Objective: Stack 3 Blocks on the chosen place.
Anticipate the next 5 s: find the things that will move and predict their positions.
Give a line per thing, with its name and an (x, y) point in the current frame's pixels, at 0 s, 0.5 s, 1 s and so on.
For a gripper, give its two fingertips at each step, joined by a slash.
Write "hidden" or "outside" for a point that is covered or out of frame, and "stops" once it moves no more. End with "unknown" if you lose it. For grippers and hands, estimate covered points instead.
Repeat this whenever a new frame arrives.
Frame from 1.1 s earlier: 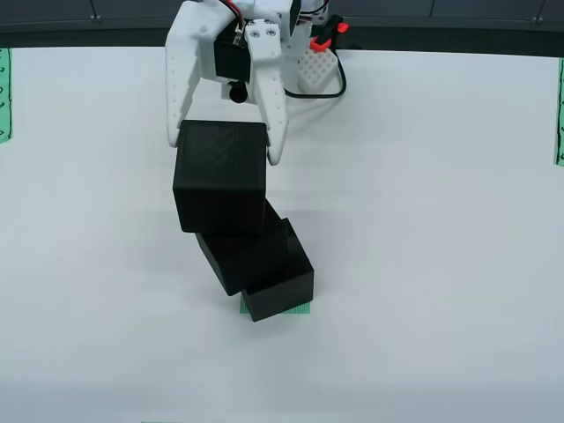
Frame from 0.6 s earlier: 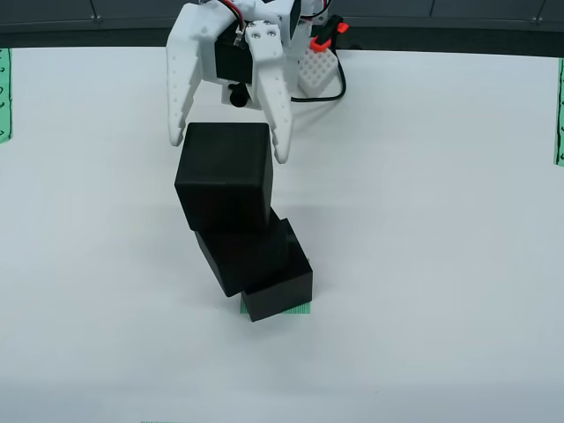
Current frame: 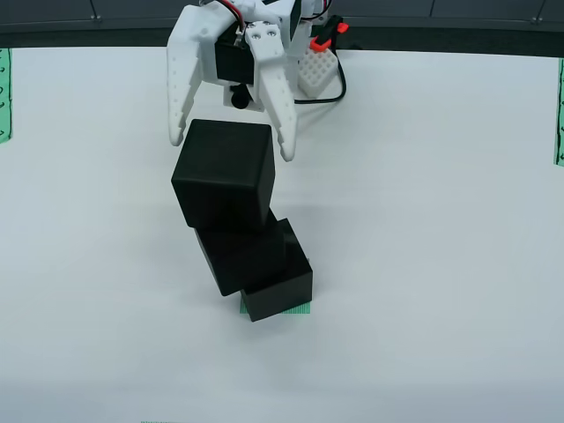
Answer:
gripper: (175, 144)/(266, 163) (201, 51)/(270, 46) outside outside (260, 16)/(260, 16) (265, 122)/(265, 122) (262, 149)/(262, 149) (262, 170)/(262, 170) stops

